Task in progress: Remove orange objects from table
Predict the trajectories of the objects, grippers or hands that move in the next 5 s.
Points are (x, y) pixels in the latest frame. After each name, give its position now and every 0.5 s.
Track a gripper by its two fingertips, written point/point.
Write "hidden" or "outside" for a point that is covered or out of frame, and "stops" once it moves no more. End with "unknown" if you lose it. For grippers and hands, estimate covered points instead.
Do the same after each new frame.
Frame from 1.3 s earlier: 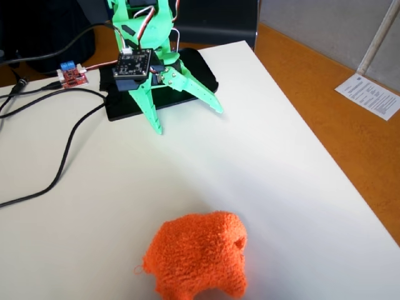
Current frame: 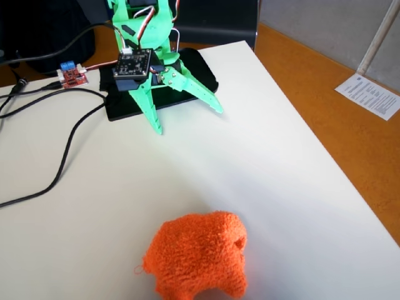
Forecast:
orange plush toy: (198, 255) (198, 255) (198, 255) (198, 255) (198, 255) (198, 255) (198, 253) (232, 241) (317, 215) hidden hidden
green robot gripper: (160, 133)/(221, 112) (160, 133)/(221, 112) (153, 139)/(226, 109) (130, 186)/(229, 149) (108, 256)/(197, 232) (134, 263)/(187, 254) (159, 262)/(246, 239) (198, 245)/(269, 218) (281, 204)/(321, 168) outside outside

